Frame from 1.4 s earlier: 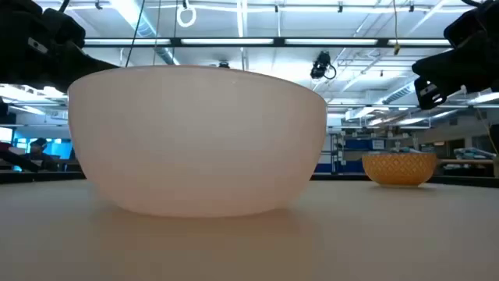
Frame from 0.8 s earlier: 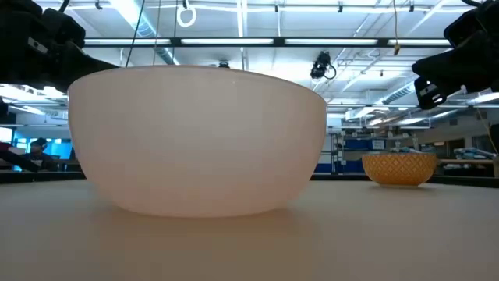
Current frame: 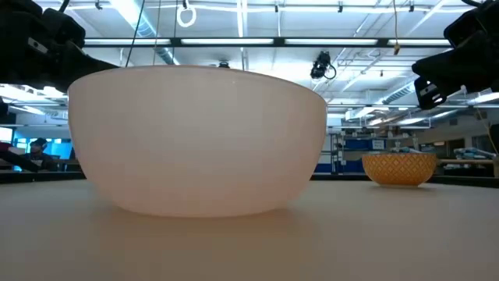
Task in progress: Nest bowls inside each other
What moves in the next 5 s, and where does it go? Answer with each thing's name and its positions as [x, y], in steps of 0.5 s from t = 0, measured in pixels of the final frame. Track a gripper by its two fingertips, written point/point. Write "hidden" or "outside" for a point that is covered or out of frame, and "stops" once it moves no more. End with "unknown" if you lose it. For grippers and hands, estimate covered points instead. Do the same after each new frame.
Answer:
robot's left gripper: [125, 73]/[124, 72] [125, 73]/[124, 72] [126, 51]/[125, 49] [136, 59]/[135, 57] [153, 87]/[153, 86] [151, 128]/[151, 128] [150, 131]/[150, 129] [135, 104]/[127, 91] [160, 109]/[156, 97] [191, 107]/[187, 98] [200, 116]/[194, 99]
robot's right gripper: [416, 67]/[413, 70] [416, 67]/[413, 70] [395, 38]/[393, 41] [366, 67]/[366, 70] [325, 97]/[327, 99] [293, 107]/[299, 110] [252, 95]/[262, 99] [219, 108]/[227, 111] [228, 105]/[234, 108] [266, 118]/[269, 120] [310, 132]/[313, 133]

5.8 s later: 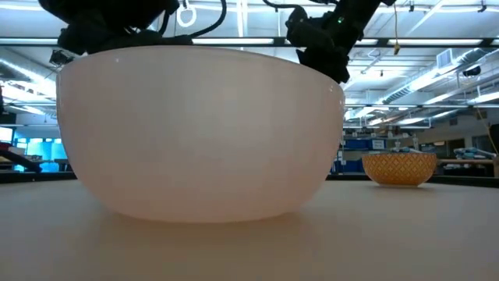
large pale pink bowl: [200, 133] [200, 133] [200, 133] [200, 133] [197, 132] [195, 136] [198, 147] stops
large gray bowl: hidden hidden hidden hidden [187, 39] [192, 52] hidden hidden hidden hidden hidden
robot's left gripper: [196, 144]/[195, 139] [165, 124]/[168, 118] [149, 163]/[150, 166] [164, 124]/[164, 124] outside [146, 21]/[127, 11] [158, 44]/[129, 20] outside outside outside [10, 108]/[9, 108]
robot's right gripper: [295, 101]/[303, 106] [308, 101]/[314, 102] [304, 103]/[310, 103] [308, 104]/[314, 104] [312, 104]/[318, 104] [315, 102]/[321, 103] [307, 102]/[313, 107] [314, 101]/[321, 103] [405, 110]/[408, 102] [392, 104]/[398, 99] [416, 102]/[418, 94]

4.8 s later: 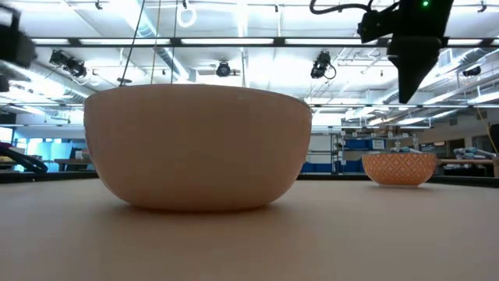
orange patterned bowl: [399, 169] [399, 169] [399, 169] [399, 169] [399, 169] [388, 162] [332, 123] [324, 106] [318, 108] [276, 96] [235, 84]
robot's left gripper: outside [90, 54]/[89, 54] [215, 39]/[215, 38] [222, 96]/[217, 90] [228, 78]/[226, 75] [227, 77]/[225, 75] [259, 52]/[254, 55] [300, 63]/[293, 72] [292, 85]/[285, 90] [272, 108]/[272, 108] [193, 65]/[193, 65]
robot's right gripper: [404, 103]/[408, 98] [419, 101]/[422, 94] [412, 100]/[417, 93] [421, 134]/[426, 126] [397, 159]/[399, 156] [393, 161]/[393, 161] [348, 107]/[348, 107] [345, 93]/[344, 93] [342, 92]/[341, 92] [317, 81]/[315, 81] [313, 60]/[315, 61]

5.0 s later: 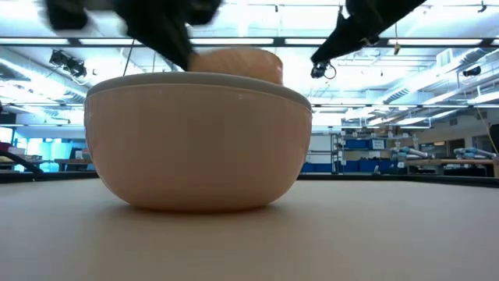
large pale pink bowl: [198, 147] [198, 147] [216, 151] stops
large gray bowl: [198, 137] [198, 137] [216, 144] stops
orange patterned bowl: [235, 84] [200, 100] hidden hidden hidden hidden hidden hidden hidden hidden hidden
small magenta bowl: hidden hidden hidden hidden hidden hidden hidden [391, 87] [320, 87] [301, 85] [300, 99]
robot's left gripper: [193, 65]/[193, 65] [141, 76]/[141, 76] [195, 67]/[173, 68] [239, 38]/[231, 30] [247, 44]/[245, 36] [244, 39]/[245, 28] [245, 36]/[247, 23] [248, 37]/[248, 30] [273, 40]/[265, 50] [274, 49]/[265, 64] [280, 65]/[272, 75]
robot's right gripper: [313, 60]/[315, 61] [328, 48]/[330, 51] [408, 88]/[402, 94] outside outside outside outside [404, 105]/[401, 106] [304, 92]/[305, 96] [302, 103]/[302, 105] [299, 106]/[299, 109]

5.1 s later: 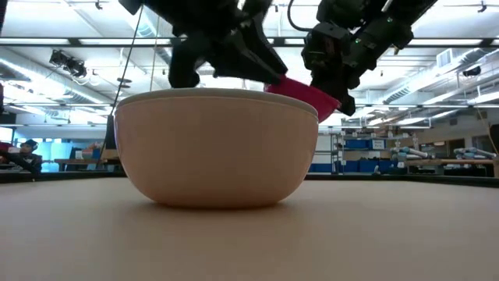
small magenta bowl: [299, 103] [299, 108] [264, 84] [228, 82] [218, 102] [216, 110] stops
robot's left gripper: [285, 75]/[279, 83] [280, 92]/[276, 96] [246, 58]/[245, 58] [193, 26]/[189, 24] [211, 57]/[188, 44] [212, 45]/[204, 32] [186, 76]/[185, 65] [153, 63]/[151, 56] [138, 60]/[135, 53] [132, 78]/[128, 73] [133, 76]/[129, 70]
robot's right gripper: [299, 107]/[300, 109] [302, 105]/[303, 108] [294, 62]/[296, 76] [309, 48]/[311, 63] [316, 63]/[320, 75] [340, 51]/[339, 62] [342, 59]/[344, 65] [382, 22]/[382, 23] [398, 40]/[398, 40] [406, 53]/[406, 53] [414, 68]/[414, 68]

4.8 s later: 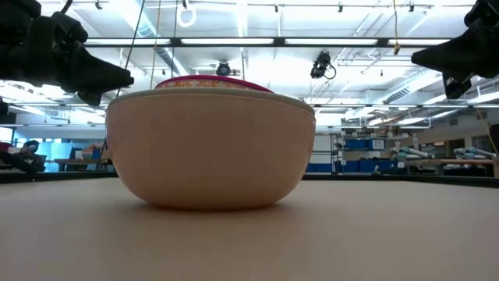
robot's right gripper: [412, 59]/[412, 59] [416, 70]/[416, 70] [428, 61]/[426, 63] [427, 33]/[425, 36] [427, 33]/[425, 36] [427, 33]/[425, 36] [427, 33]/[425, 36] [425, 36]/[424, 39] [419, 45]/[417, 47] [431, 32]/[429, 34] [431, 32]/[429, 34]

